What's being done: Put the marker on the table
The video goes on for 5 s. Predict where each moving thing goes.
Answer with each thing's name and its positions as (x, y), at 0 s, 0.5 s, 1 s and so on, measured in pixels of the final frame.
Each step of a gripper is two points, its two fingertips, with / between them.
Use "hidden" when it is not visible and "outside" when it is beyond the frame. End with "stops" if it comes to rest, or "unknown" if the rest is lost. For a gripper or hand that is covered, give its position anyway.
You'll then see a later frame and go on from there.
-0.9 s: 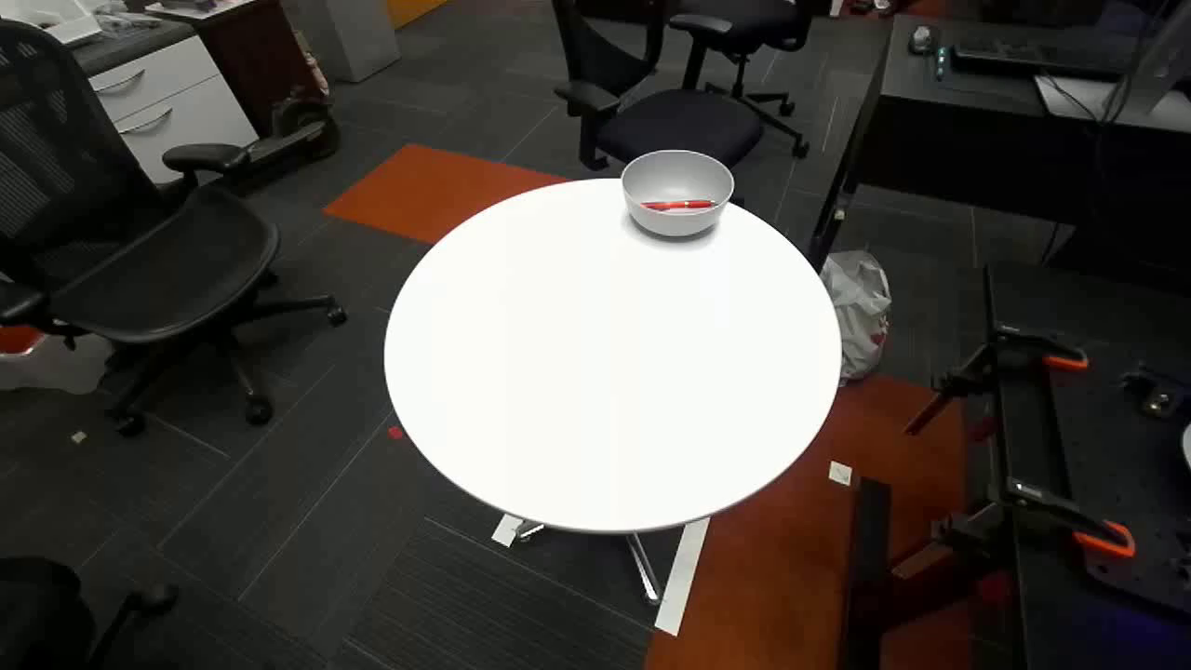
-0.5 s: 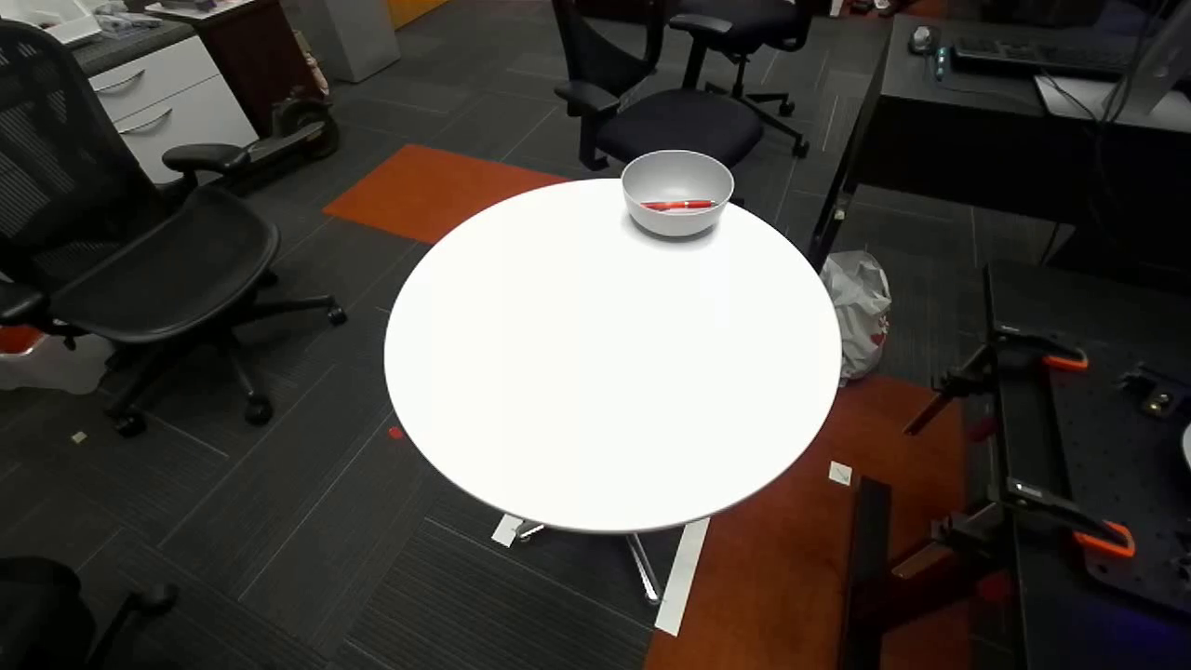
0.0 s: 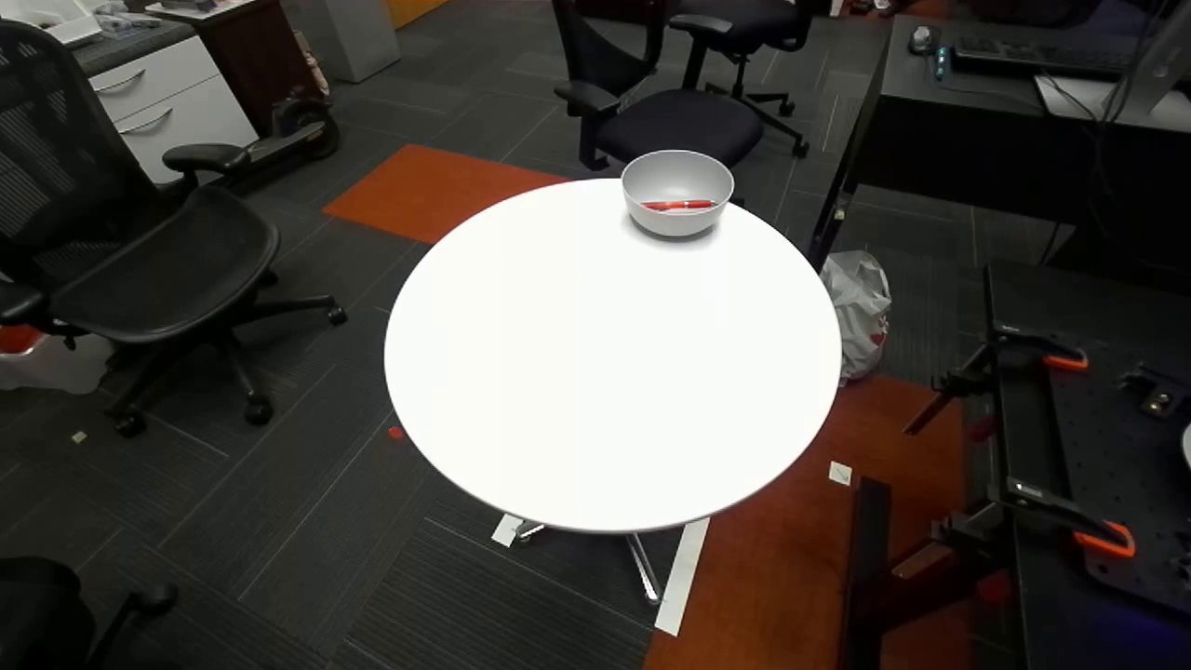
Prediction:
gripper: (963, 0)/(980, 13) (831, 20)/(831, 46) (789, 35)/(779, 63) (772, 41)/(765, 73) (733, 90)/(732, 127) (700, 119)/(698, 154) (689, 136)/(684, 169) (688, 136)/(683, 169) (674, 140)/(672, 177) (675, 162)/(674, 198) (675, 176)/(673, 211)

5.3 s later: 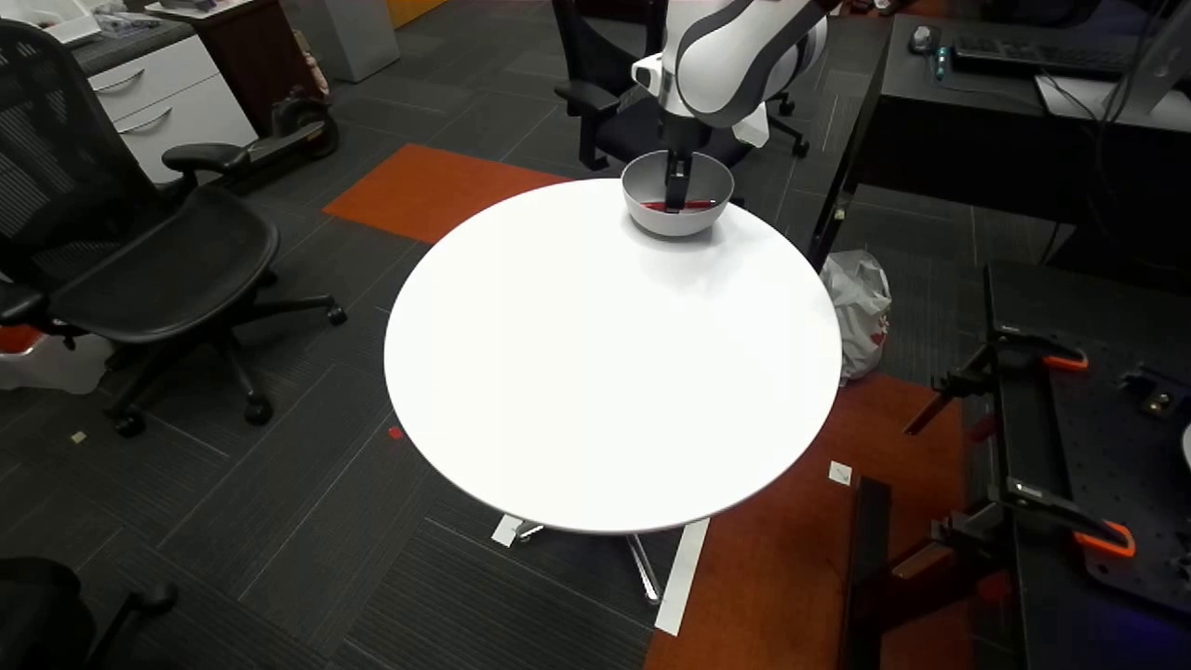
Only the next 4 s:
red pen: (679, 205) (676, 202) (674, 187) (677, 154) (657, 180) (637, 225) (640, 288) (652, 327) (653, 335)
gripper: (673, 187)/(672, 218) (668, 202)/(667, 213) (665, 194)/(664, 200) (668, 157)/(667, 163) (651, 160)/(650, 168) (618, 231)/(619, 239) (626, 294)/(627, 302) (641, 326)/(644, 339) (626, 286)/(636, 329)

